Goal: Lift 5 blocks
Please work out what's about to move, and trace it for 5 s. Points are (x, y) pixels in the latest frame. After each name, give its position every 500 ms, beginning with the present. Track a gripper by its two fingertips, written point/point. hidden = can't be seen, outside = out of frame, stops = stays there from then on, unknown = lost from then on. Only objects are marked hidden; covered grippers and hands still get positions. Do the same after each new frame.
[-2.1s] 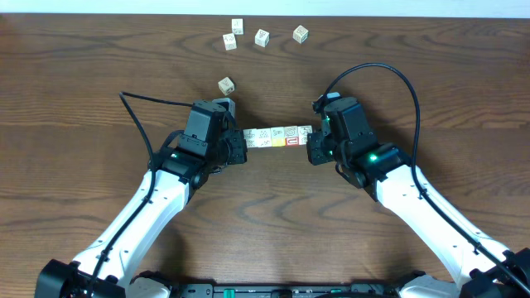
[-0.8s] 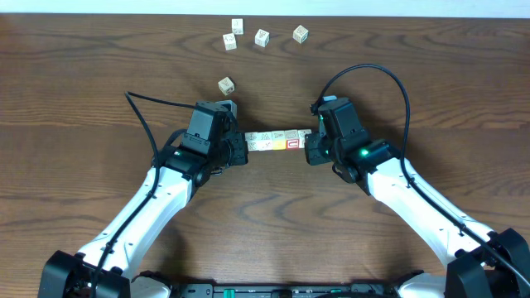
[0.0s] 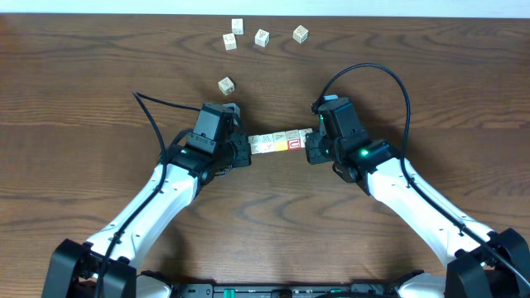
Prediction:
white picture block: (253, 145) (253, 145) (253, 146) (253, 147) (253, 147) (253, 149) (254, 150) (253, 151) (252, 152) (252, 154) (253, 157)
white letter block: (267, 143) (267, 143) (266, 144) (266, 145) (266, 146) (266, 147) (267, 148) (266, 149) (265, 150) (266, 153) (266, 155)
block with yellow face: (280, 142) (280, 142) (279, 142) (278, 142) (278, 143) (279, 145) (280, 146) (279, 147) (277, 148) (278, 151) (278, 154)
block with red U: (293, 140) (293, 140) (292, 140) (291, 141) (292, 141) (292, 142) (292, 145) (291, 146) (290, 147) (290, 149) (291, 152)
white block with red marking: (306, 138) (306, 138) (305, 138) (304, 138) (304, 139) (304, 140) (305, 143) (304, 144) (303, 145) (303, 148) (303, 150)
robot's left gripper: (247, 146)/(248, 146) (247, 147)/(248, 147) (246, 148)/(248, 147) (246, 149)/(247, 149) (246, 149)/(247, 149) (246, 148)/(247, 148) (249, 152)/(250, 152) (247, 152)/(248, 152) (247, 154)/(248, 154) (247, 157)/(248, 157) (249, 159)/(250, 159)
robot's right gripper: (311, 138)/(311, 138) (311, 138)/(311, 138) (310, 139)/(310, 139) (309, 138)/(309, 138) (308, 140)/(308, 140) (308, 140)/(308, 140) (309, 142)/(309, 142) (307, 144)/(307, 144) (306, 145)/(306, 145) (305, 148)/(305, 148) (307, 151)/(307, 151)

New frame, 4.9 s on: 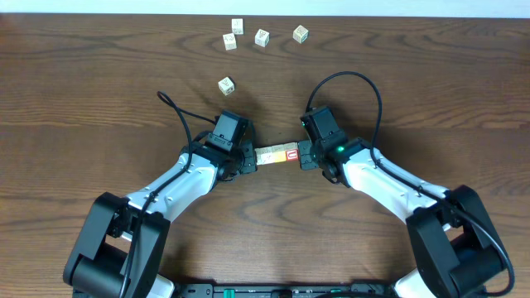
white picture block: (253, 156) (253, 158) (253, 159) (252, 160) (252, 162) (252, 162) (252, 162) (252, 161) (252, 162) (252, 167) (252, 167)
white letter block: (266, 155) (266, 156) (266, 157) (266, 158) (264, 160) (264, 161) (264, 161) (265, 160) (266, 160) (264, 166) (264, 166)
robot's left gripper: (249, 158)/(250, 158) (249, 160)/(250, 159) (249, 162)/(250, 162) (248, 163)/(250, 163) (247, 165)/(248, 165) (247, 165)/(249, 165) (247, 165)/(249, 165) (245, 164)/(249, 164) (244, 165)/(250, 164) (241, 171)/(248, 170) (241, 171)/(248, 170)
robot's right gripper: (307, 149)/(307, 149) (307, 151)/(307, 151) (307, 151)/(307, 151) (307, 153)/(307, 153) (306, 155)/(306, 155) (308, 159)/(308, 159) (308, 159)/(308, 159) (309, 160)/(309, 160) (310, 162)/(312, 161) (308, 164)/(308, 164) (308, 165)/(308, 165)

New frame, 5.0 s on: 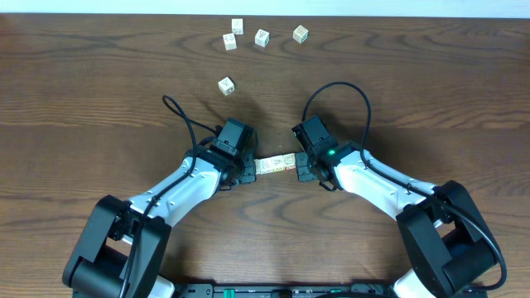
robot's left gripper: (241, 171)/(248, 170) (243, 171)/(250, 171) (247, 174)/(253, 174) (239, 177)/(248, 176) (227, 173)/(243, 173) (230, 173)/(232, 173) (194, 147)/(196, 147) (123, 152)/(140, 147) (97, 166)/(135, 153) stops
robot's right gripper: (308, 165)/(308, 165) (311, 164)/(311, 164) (316, 167)/(316, 167) (312, 169)/(312, 169) (309, 171)/(309, 171) (308, 172)/(308, 172) (312, 164)/(312, 164) (346, 151)/(346, 151) (396, 95)/(435, 107) (396, 90)/(437, 102) (394, 98)/(435, 110)

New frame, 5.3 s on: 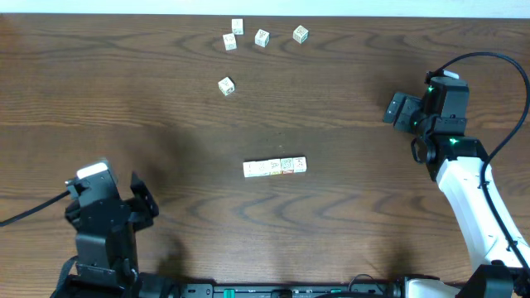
robot's left gripper: (93, 190)/(135, 177) (81, 152)/(124, 135) (61, 177)/(86, 156) (85, 187)/(99, 165) (108, 181)/(132, 163) (119, 178)/(149, 164) stops
robot's right gripper: (394, 98)/(435, 110) (394, 98)/(435, 110) (394, 98)/(435, 110) (394, 98)/(435, 110) (394, 98)/(435, 110) (394, 98)/(435, 110) (394, 98)/(435, 110) (394, 98)/(435, 110) (394, 103)/(439, 114) (415, 139)/(466, 142) (409, 156)/(460, 159)

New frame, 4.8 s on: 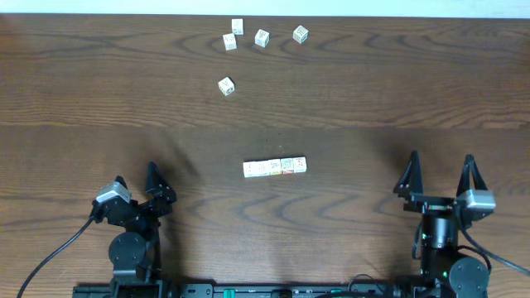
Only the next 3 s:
robot's right gripper: (414, 153)/(465, 156) (399, 160)/(446, 163) (391, 167)/(437, 170) stops

